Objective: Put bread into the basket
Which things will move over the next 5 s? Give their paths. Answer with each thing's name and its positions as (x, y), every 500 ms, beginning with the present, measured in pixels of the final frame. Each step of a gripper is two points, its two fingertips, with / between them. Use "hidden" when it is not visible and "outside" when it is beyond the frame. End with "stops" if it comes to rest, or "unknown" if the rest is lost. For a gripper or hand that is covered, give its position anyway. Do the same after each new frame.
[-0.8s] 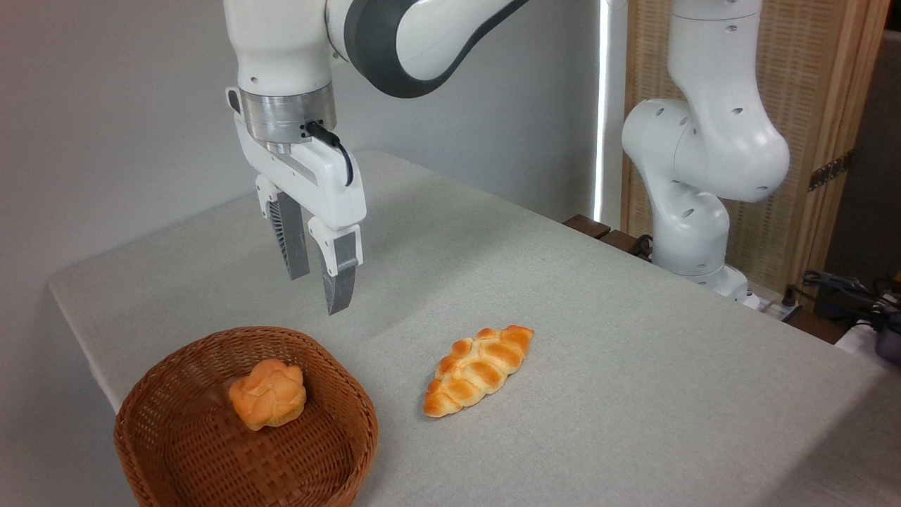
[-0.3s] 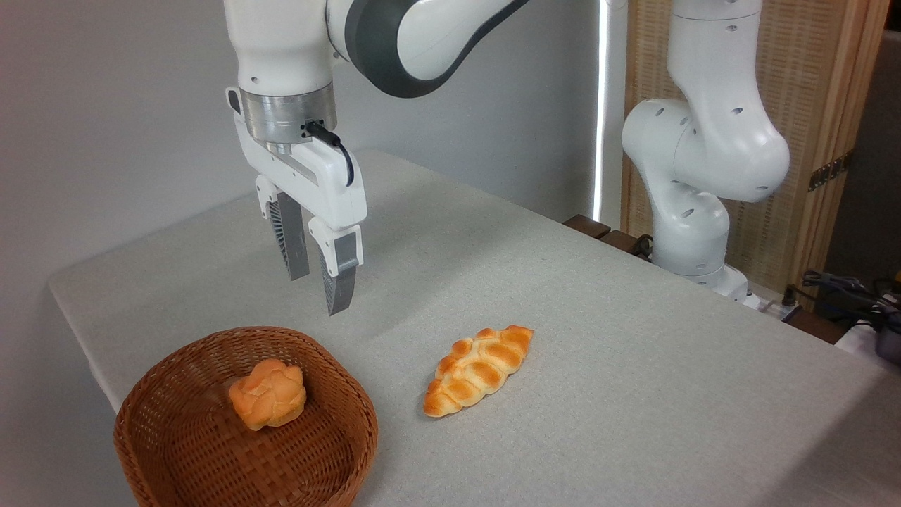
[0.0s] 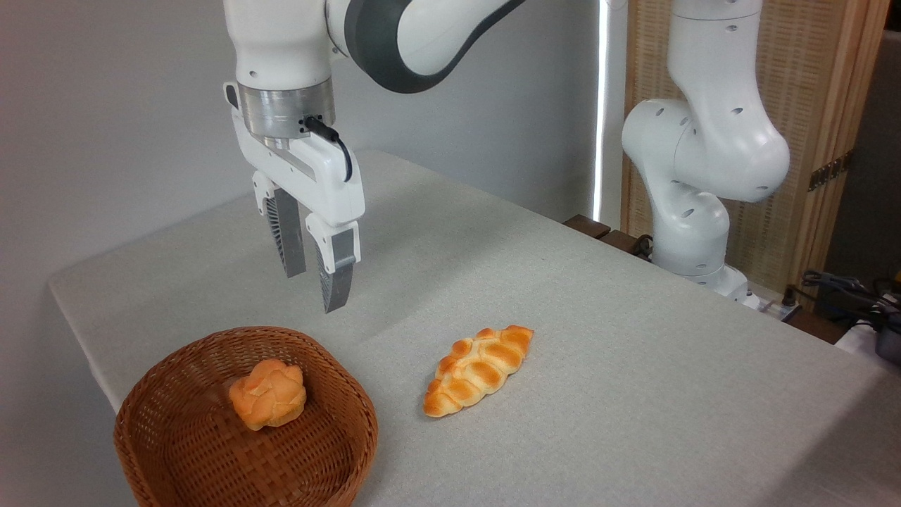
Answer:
long braided bread: (479, 370) (479, 370) (479, 370) (479, 370) (479, 370) (479, 370) (478, 370) (462, 358) (425, 339) (315, 313) (239, 338)
robot gripper: (296, 275)/(334, 310) (293, 276)/(334, 311) (291, 273)/(332, 308) (367, 311)/(421, 341) (436, 361)/(494, 390) (440, 364)/(494, 392) (444, 368)/(491, 393) (432, 354)/(472, 377) (397, 332)/(432, 356) (290, 306)/(325, 332) (207, 313)/(252, 345)

